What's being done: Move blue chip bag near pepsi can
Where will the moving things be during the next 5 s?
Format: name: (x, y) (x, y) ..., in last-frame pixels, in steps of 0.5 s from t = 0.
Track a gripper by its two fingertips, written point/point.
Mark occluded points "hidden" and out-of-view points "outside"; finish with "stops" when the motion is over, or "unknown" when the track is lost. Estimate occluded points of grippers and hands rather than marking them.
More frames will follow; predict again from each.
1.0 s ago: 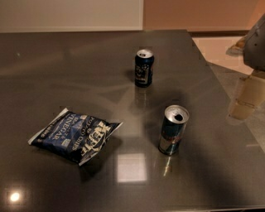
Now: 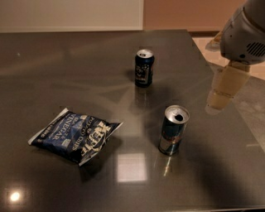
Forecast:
blue chip bag: (75, 136) (75, 136) (75, 136) (75, 136) (75, 136) (74, 136) (74, 136) (73, 136) (69, 135) (78, 129) (92, 118)
robot gripper: (212, 111)/(209, 47) (189, 107)/(185, 49) (165, 108)/(163, 53) (145, 122)/(144, 71) (125, 137)/(126, 90) (111, 148)/(112, 104) (106, 152)/(108, 112) (104, 148)/(106, 118) (108, 128)/(108, 124) (116, 119)/(117, 116) (127, 111)/(127, 107)

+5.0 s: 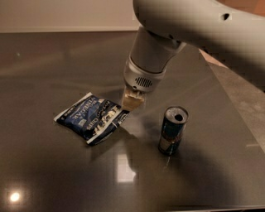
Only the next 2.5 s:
blue chip bag: (92, 118) (111, 106) (124, 100) (132, 95) (137, 96) (139, 96)
blue pepsi can: (144, 68) (144, 68) (144, 68) (145, 68) (148, 67) (149, 66)
robot gripper: (127, 111)/(127, 107) (143, 98)/(143, 95) (154, 91)/(154, 87) (163, 86)/(163, 83) (165, 89)/(166, 79) (165, 92)/(167, 77)

